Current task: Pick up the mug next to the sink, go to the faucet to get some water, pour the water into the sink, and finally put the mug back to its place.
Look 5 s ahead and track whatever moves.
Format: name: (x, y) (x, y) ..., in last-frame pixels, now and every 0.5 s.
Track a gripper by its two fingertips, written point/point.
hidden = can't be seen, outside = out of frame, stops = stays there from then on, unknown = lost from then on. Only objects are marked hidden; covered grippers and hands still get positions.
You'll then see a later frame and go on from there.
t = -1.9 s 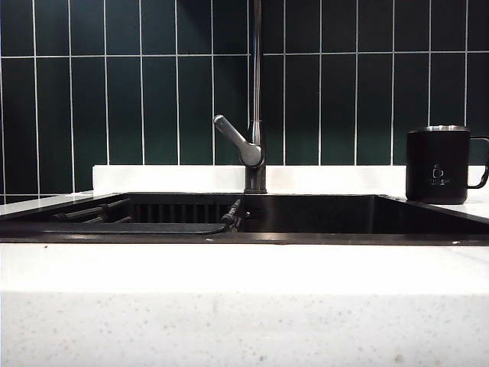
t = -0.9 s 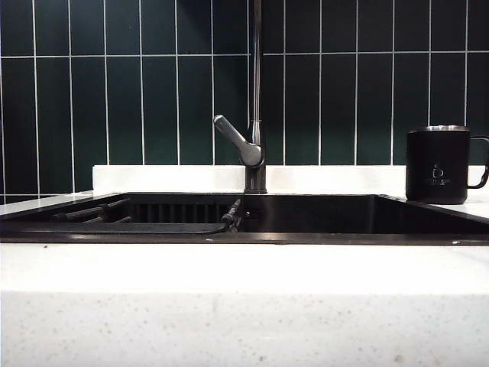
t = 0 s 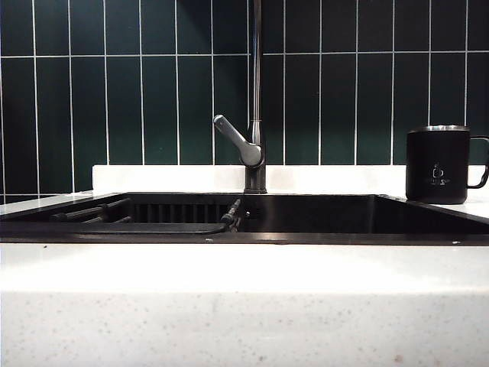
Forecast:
robot's left gripper: outside (33, 13)/(37, 11) (60, 72)/(71, 70) (101, 83)/(114, 80) (115, 112)/(129, 113) (120, 115)/(134, 117) (133, 124)/(145, 123) (133, 124)/(146, 123) (133, 131)/(145, 130) (133, 131)/(145, 130) (132, 135)/(145, 134)
robot's right gripper: outside outside outside outside (487, 143)/outside (484, 156)/outside (479, 150)/outside (472, 158)/outside (482, 161)/outside (480, 154)/outside (485, 153)/outside

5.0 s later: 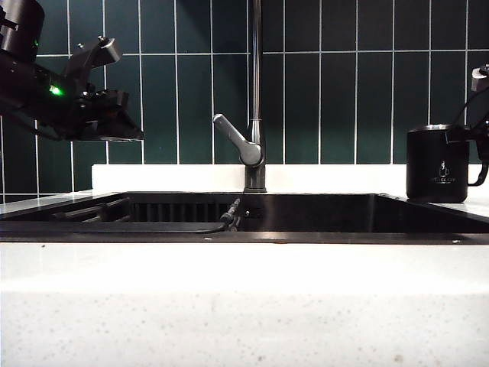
black mug: (440, 164) (434, 162) (423, 157) (400, 125) (341, 89) (301, 67) (278, 61) (260, 49) (255, 47) (257, 56) (258, 63)
robot's left gripper: (132, 135)/(145, 134) (133, 135)/(145, 134) (133, 135)/(146, 134) (138, 133)/(150, 132) (159, 117)/(169, 115) (188, 115)/(196, 112) (220, 131)/(229, 128) (225, 120)/(234, 118) (233, 117)/(238, 113) stops
robot's right gripper: (485, 153)/outside (474, 145)/(476, 144) (460, 136)/(463, 136) (435, 109)/(437, 109) (371, 84)/(373, 84) (330, 67)/(332, 67) (306, 63)/(308, 64) (289, 50)/(291, 51) (286, 53)/(288, 54) (286, 56)/(288, 57) (288, 65)/(290, 66)

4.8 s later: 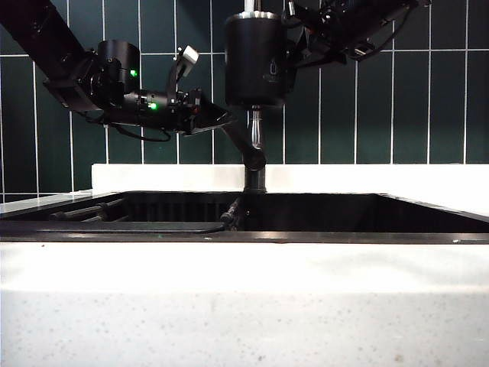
black mug: (258, 60) (258, 66) (259, 71) (261, 75) (275, 89) (328, 126) (339, 119) (340, 108) (338, 107) (337, 104) (375, 99)
robot's left gripper: (232, 120)/(239, 116) (232, 124)/(239, 121) (228, 127)/(237, 125) (220, 120)/(232, 121) (205, 90)/(217, 87) (184, 87)/(199, 77) (167, 62)/(182, 48) (134, 3)/outside (84, 20)/(101, 7) (88, 30)/(106, 20) (89, 29)/(108, 17)
robot's right gripper: (287, 64)/(289, 65) (288, 66)/(290, 66) (288, 69)/(290, 70) (288, 71)/(290, 72) (298, 81)/(300, 81) (324, 91)/(325, 89) (326, 81)/(325, 78) (321, 72)/(320, 69) (319, 71)/(318, 69) (314, 68)/(314, 65) (394, 50)/(395, 48)

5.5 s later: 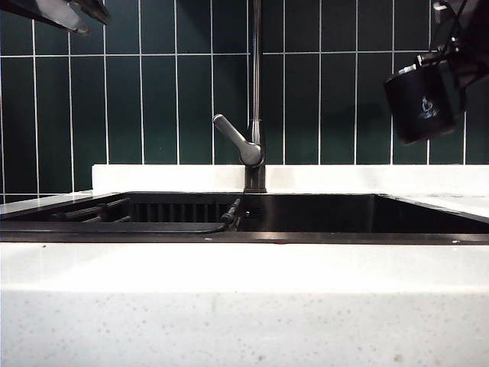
black mug: (423, 103) (426, 134) (437, 158) (438, 164) stops
robot's left gripper: (91, 26)/(109, 14) (94, 18)/(113, 6) (95, 17)/(114, 5) (95, 16)/(114, 3) (79, 53)/(97, 41) (16, 10)/outside outside outside outside outside outside
robot's right gripper: (458, 87)/(461, 87) (460, 125)/(463, 125) (474, 139)/(482, 138) (478, 122)/outside outside outside outside outside outside outside outside

